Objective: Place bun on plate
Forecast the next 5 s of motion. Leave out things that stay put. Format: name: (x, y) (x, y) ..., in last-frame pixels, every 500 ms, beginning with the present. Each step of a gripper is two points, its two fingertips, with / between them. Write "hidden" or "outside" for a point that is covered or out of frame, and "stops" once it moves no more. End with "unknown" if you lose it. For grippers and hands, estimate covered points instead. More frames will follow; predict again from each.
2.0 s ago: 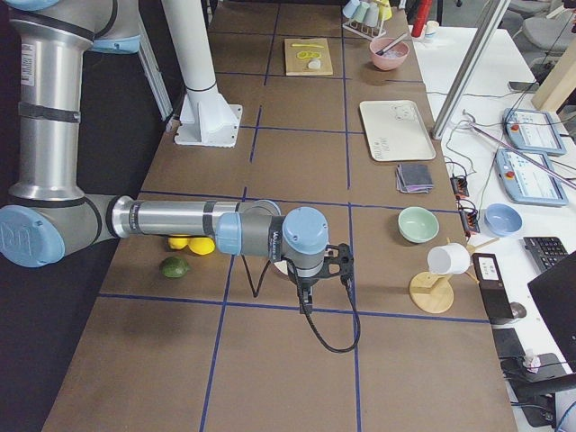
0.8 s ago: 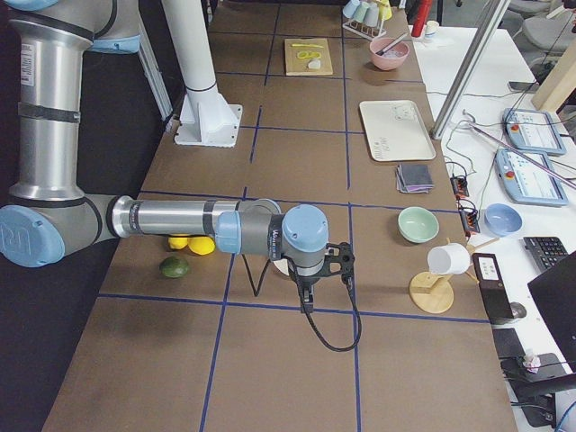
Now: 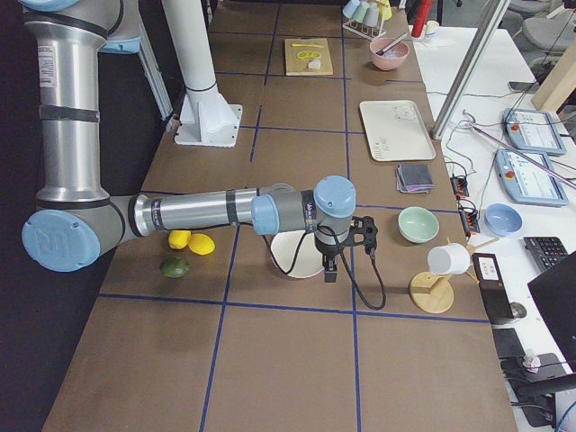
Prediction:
round cream plate: (299, 253) (299, 253) (299, 253) (299, 253) (302, 251) (302, 250) (311, 215) (324, 166) (332, 126) (322, 126) (312, 125)
robot's right gripper: (326, 247)/(328, 277) (327, 254)/(326, 281) (313, 257)/(311, 283) (304, 261)/(302, 286) (302, 267)/(300, 286) (301, 274)/(301, 276) (304, 245)/(304, 246) (325, 184)/(324, 185) (323, 145)/(323, 146) (310, 137)/(309, 138) (306, 138)/(306, 139)

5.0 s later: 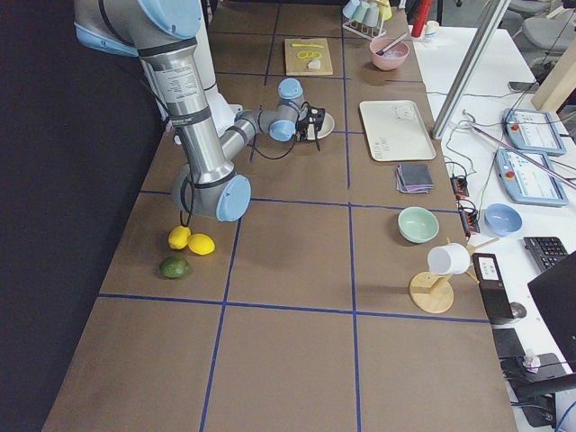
robot's left gripper: outside outside outside (315, 13)/(315, 20) (314, 39)/(314, 47) (316, 56)/(316, 65) (315, 56)/(314, 66) (313, 55)/(313, 65) (312, 57)/(312, 66) stops
robot's right gripper: (306, 138)/(305, 139) (310, 133)/(308, 141) (318, 124)/(313, 141) (335, 134)/(333, 152) (340, 152)/(343, 170) (340, 160)/(343, 179) stops

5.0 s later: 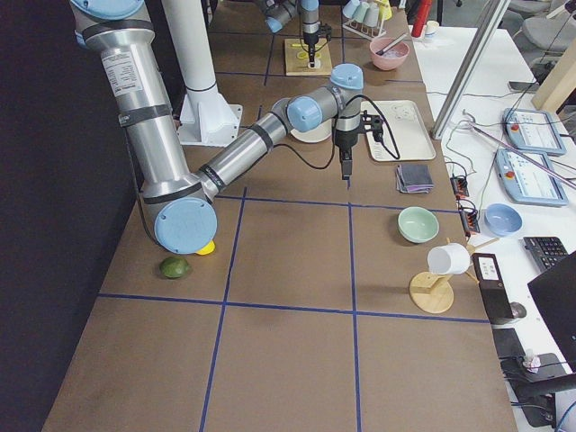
small white bun: (314, 64) (314, 61) hidden hidden hidden hidden hidden hidden hidden (312, 126) (312, 126)
robot's left gripper: (312, 61)/(312, 65) (312, 60)/(312, 63) (313, 61)/(313, 64) (304, 92)/(304, 95) (307, 115)/(308, 119) (310, 123)/(311, 127) (310, 120)/(312, 129) (315, 102)/(316, 115) (323, 62)/(321, 73) (334, 21)/(329, 30) outside/(329, 1)
robot's right gripper: (343, 159)/(345, 179) (343, 158)/(345, 178) (343, 157)/(345, 177) (342, 161)/(344, 181) (341, 164)/(343, 185) (342, 164)/(343, 185) (342, 164)/(344, 185) (341, 170)/(344, 191) (333, 203)/(338, 227) (321, 249)/(326, 279) (316, 265)/(318, 297)

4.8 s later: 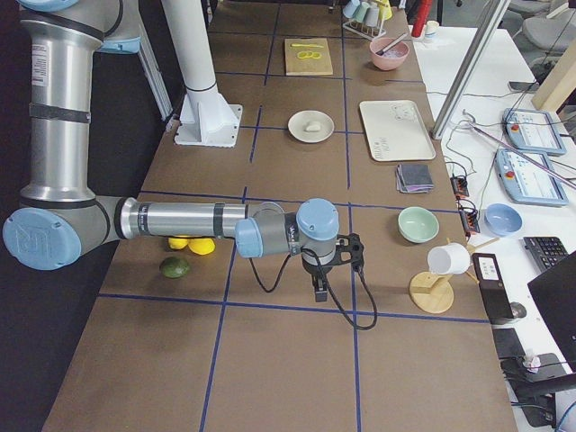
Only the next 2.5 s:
robot's left gripper: (335, 4)/(330, 12) outside outside stops

